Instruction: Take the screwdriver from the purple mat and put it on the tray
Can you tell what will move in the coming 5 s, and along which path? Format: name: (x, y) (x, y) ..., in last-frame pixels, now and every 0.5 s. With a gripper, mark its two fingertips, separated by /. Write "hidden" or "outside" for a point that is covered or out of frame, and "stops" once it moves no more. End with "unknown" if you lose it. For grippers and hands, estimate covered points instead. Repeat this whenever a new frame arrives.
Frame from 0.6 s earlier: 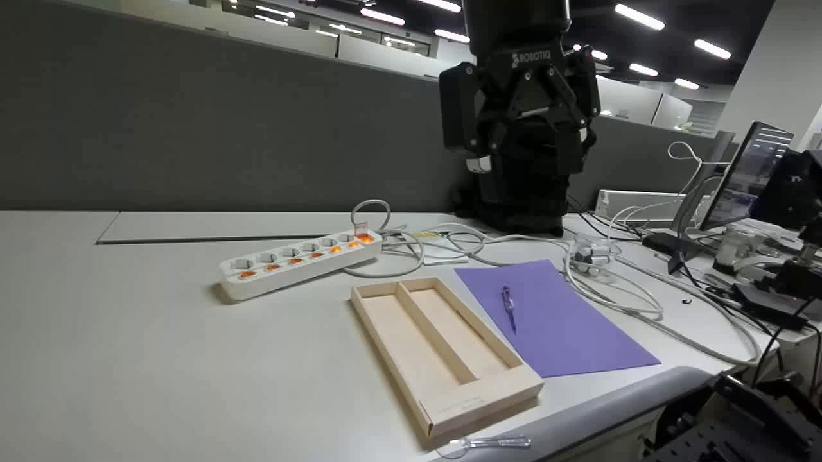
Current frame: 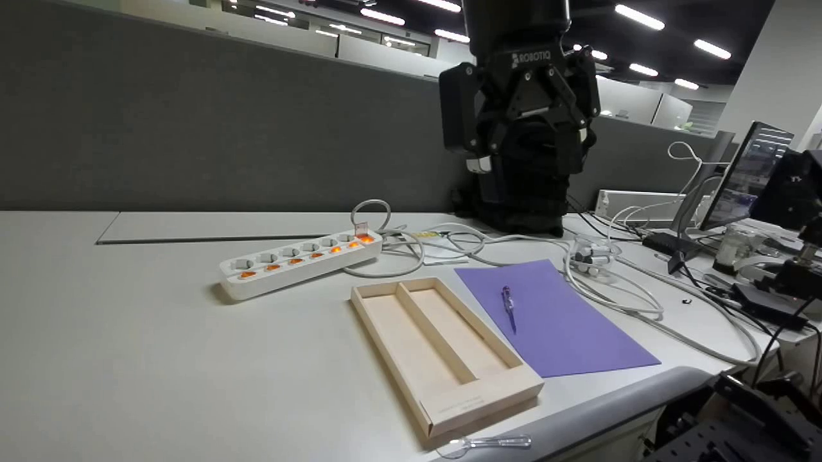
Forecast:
gripper: (566, 170)/(498, 194) (566, 170)/(498, 195) (563, 177)/(493, 198) (555, 195)/(489, 210) (564, 215)/(502, 218) (567, 234)/(507, 225) (558, 241)/(501, 230) (550, 270)/(496, 257) (560, 289)/(509, 277) (559, 296)/(508, 284) (560, 304)/(509, 291)

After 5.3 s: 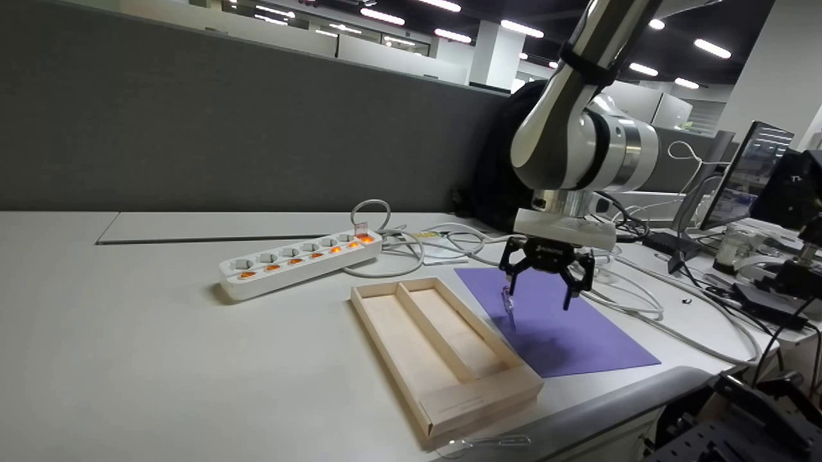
small screwdriver with clear handle: (509, 307) (509, 307) (509, 307) (509, 307) (509, 303) (509, 299) (491, 285) (465, 267) (457, 277) (448, 295) (444, 296)
gripper: (563, 306)/(515, 294) (558, 300)/(512, 293) (542, 293)/(498, 288) (532, 299)/(504, 295) (522, 302)/(514, 301) (518, 298)/(510, 297) (492, 269)/(484, 268) (464, 251)/(456, 250) (453, 264)/(445, 263) (446, 284)/(438, 284) (441, 284)/(433, 284)

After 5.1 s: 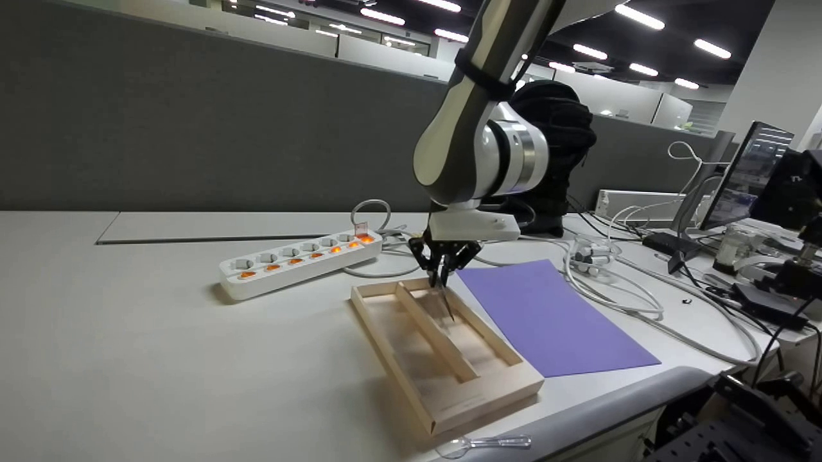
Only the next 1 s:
gripper: (441, 283)/(433, 284) (451, 281)/(421, 282) (468, 273)/(423, 273)

